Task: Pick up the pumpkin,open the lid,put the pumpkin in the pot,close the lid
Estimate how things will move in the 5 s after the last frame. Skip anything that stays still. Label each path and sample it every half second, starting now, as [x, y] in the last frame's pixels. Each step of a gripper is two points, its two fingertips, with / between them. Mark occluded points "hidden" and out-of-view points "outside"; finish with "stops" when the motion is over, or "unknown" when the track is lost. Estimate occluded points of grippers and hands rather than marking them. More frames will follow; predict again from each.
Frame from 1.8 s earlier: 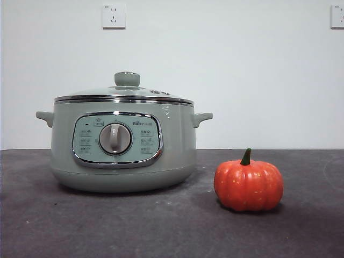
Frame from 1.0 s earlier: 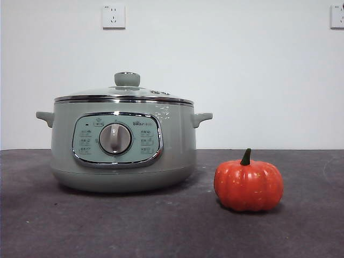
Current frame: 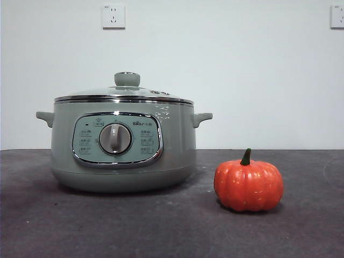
orange pumpkin: [249, 184] [249, 184] [249, 184] [249, 184] [249, 184] [250, 184] [253, 184] [259, 65] [282, 1] stops
left gripper: outside outside outside outside outside outside outside outside [92, 38]/[124, 20] [104, 65]/[137, 55] [115, 87]/[146, 83]
right gripper: outside outside [328, 32]/[343, 62] [240, 89]/[284, 111] [229, 142]/[277, 148] [221, 186]/[273, 178] [226, 191]/[275, 180] [230, 65]/[286, 66] outside outside outside

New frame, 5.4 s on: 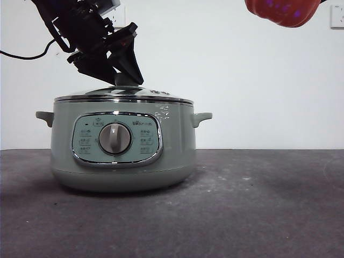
orange pumpkin: [283, 3] [282, 3] [249, 16] [165, 48] [131, 106] hidden hidden hidden hidden hidden hidden
glass pot lid with knob: [124, 92] [121, 78] [82, 26] hidden hidden hidden hidden hidden [98, 31] [120, 76] [124, 87]
left gripper: [119, 86]/[141, 83] [115, 67]/[138, 65] outside outside outside outside outside outside outside [116, 59]/[141, 62] [120, 73]/[144, 75]
right gripper: outside outside [202, 15]/[254, 32] [142, 43]/[186, 55] [114, 111]/[153, 113] [108, 131]/[152, 133] [105, 137]/[153, 140] outside outside outside outside

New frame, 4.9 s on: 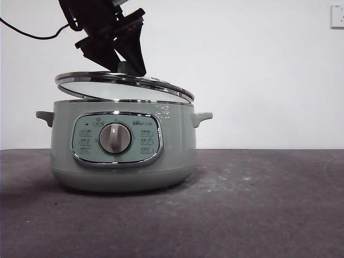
left gripper: [120, 73]/[144, 75] [119, 76]/[142, 77] [120, 85]/[142, 84] [113, 78]/[139, 74] [97, 61]/[130, 48] outside outside outside outside outside outside

